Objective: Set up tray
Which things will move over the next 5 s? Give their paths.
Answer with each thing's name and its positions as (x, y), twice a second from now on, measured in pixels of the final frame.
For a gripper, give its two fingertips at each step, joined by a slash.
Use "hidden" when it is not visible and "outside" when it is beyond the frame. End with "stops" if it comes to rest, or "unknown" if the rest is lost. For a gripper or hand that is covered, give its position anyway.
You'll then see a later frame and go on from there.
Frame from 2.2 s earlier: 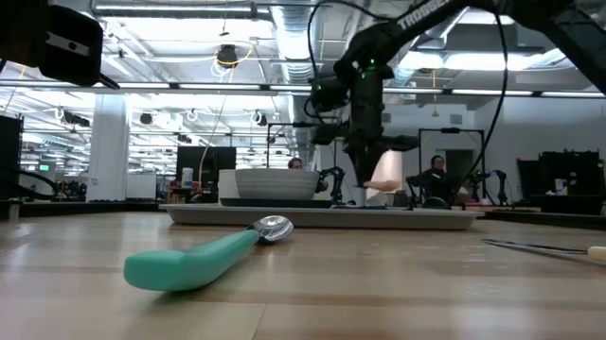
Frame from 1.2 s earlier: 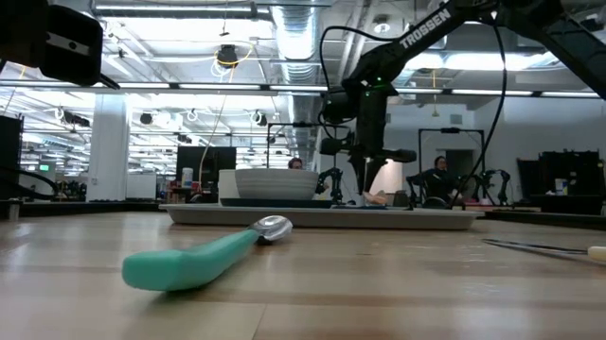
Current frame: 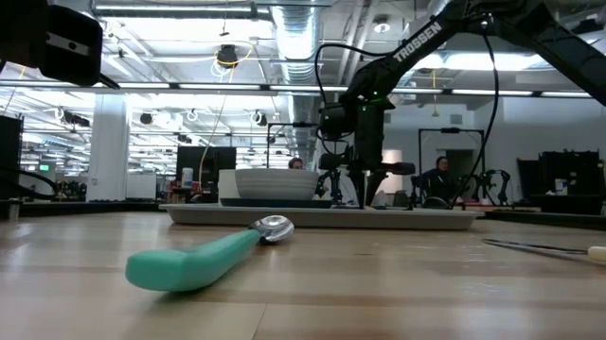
robot's left gripper: outside outside outside outside outside (74, 44)/(45, 28) (149, 53)/(138, 35) (208, 69)/(207, 54) (278, 66)/(281, 47) (281, 70)/(293, 57) (258, 152)/(274, 143)
robot's right gripper: (361, 208)/(363, 209) (360, 208)/(364, 209) (359, 207)/(365, 207) (404, 161)/(409, 159) (446, 99)/(450, 99) (413, 77)/(414, 78) (413, 68)/(414, 69) (403, 103)/(403, 103) (387, 52)/(387, 52) (552, 87)/(552, 87) (564, 47)/(564, 47)

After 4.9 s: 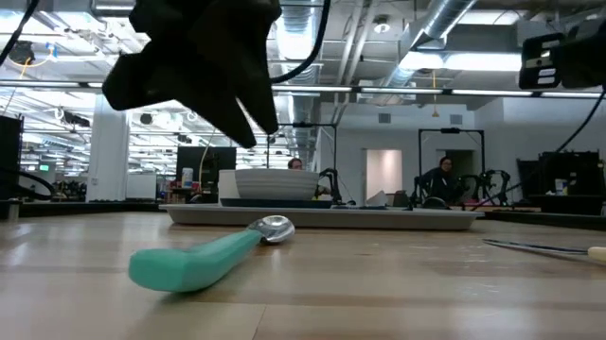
robot's left gripper: (253, 144)/(269, 134) (257, 158)/(282, 144) (255, 193)/(285, 181) (245, 244)/(278, 236) (239, 263)/(272, 259) (243, 262)/(275, 258) (241, 264)/(273, 261) (233, 268)/(265, 265) (227, 270)/(260, 267) stops
robot's right gripper: (559, 52)/(559, 52) (574, 44)/(574, 44) stops

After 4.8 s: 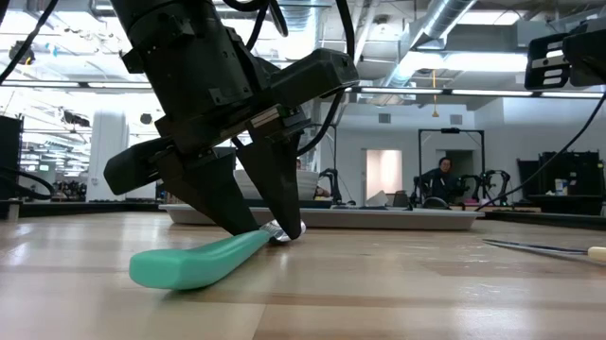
spoon with green handle: (215, 256) (215, 256) (197, 253) (175, 247) (181, 245) (244, 231) (336, 203) (369, 139) (358, 110) (351, 126) (358, 145)
robot's left gripper: (224, 273)/(257, 270) (224, 273)/(257, 270) (239, 269)/(252, 268) (246, 267)/(252, 266) (267, 245)/(273, 244) (304, 232)/(310, 231) (381, 199)/(387, 196) (412, 140)/(417, 137) (364, 111)/(367, 109) (348, 120)/(351, 119) (368, 152)/(368, 152)

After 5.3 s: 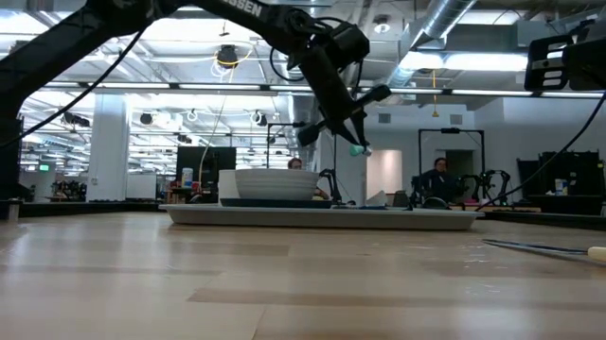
spoon with green handle: (360, 150) (379, 144) (381, 149) (409, 100) (388, 45) (381, 11) (383, 13) (382, 14) (381, 13) (387, 8) (390, 20)
robot's left gripper: (363, 150)/(364, 150) (379, 137)/(379, 137) (385, 142)/(385, 142) (424, 92)/(424, 92) (408, 27)/(408, 27) (418, 7)/(418, 7) (424, 3)/(424, 3) (422, 4)/(422, 4) (422, 5)/(422, 5) (419, 7)/(426, 2) outside
robot's right gripper: (573, 54)/(573, 54) (573, 54)/(573, 54) (569, 56)/(569, 56) (487, 81)/(487, 81) (526, 19)/(523, 21) outside outside outside outside outside outside

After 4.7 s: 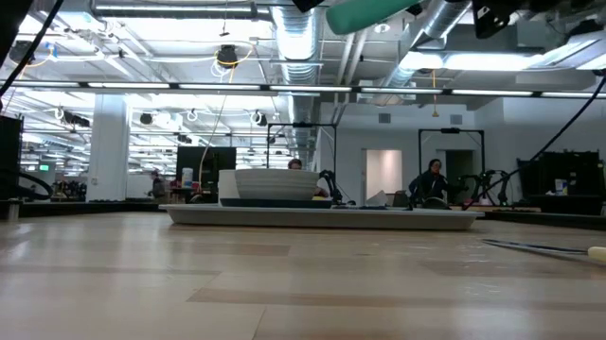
spoon with green handle: (390, 6) (390, 29) (390, 52) (389, 76) (385, 102) (381, 127) (369, 157) (361, 179) (354, 188) (352, 191) (352, 194)
robot's left gripper: (416, 11)/outside outside outside outside outside (258, 16)/(255, 5) (245, 41)/(242, 32) (241, 55)/(238, 48) (237, 65)/(233, 58) stops
robot's right gripper: outside (457, 3)/(457, 3) (428, 25)/(428, 25) (395, 49)/(395, 49) (383, 84)/(383, 85) (378, 93)/(378, 93) (349, 136)/(349, 136) (349, 157)/(349, 157) (339, 161)/(339, 161) (341, 170)/(341, 170) (341, 176)/(341, 177)

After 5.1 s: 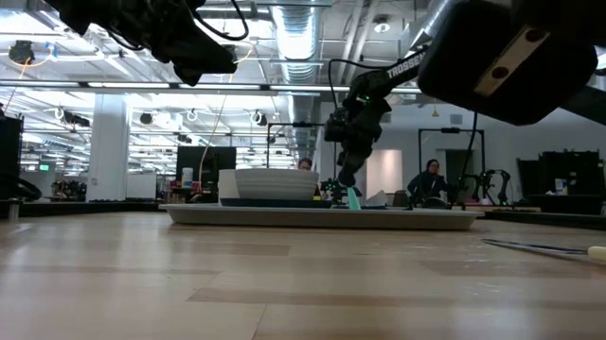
spoon with green handle: (352, 195) (355, 204) stops
robot's left gripper: (235, 69)/(231, 61) (235, 68)/(231, 61) (235, 69)/(231, 62) (237, 80)/(235, 75) (220, 89)/(216, 83) (196, 103)/(192, 97) (190, 90)/(182, 85) (187, 89)/(179, 83) (179, 83)/(168, 75) (177, 85)/(165, 77) (175, 88)/(164, 81)
robot's right gripper: (342, 177)/(342, 178) (343, 177)/(341, 179) (347, 182)/(346, 184) (358, 161)/(358, 165) (346, 100)/(345, 105) (394, 67)/(394, 74) (465, 96)/(471, 102) (486, 175)/(498, 182) (526, 158)/(542, 162) outside (563, 158)/(594, 164)

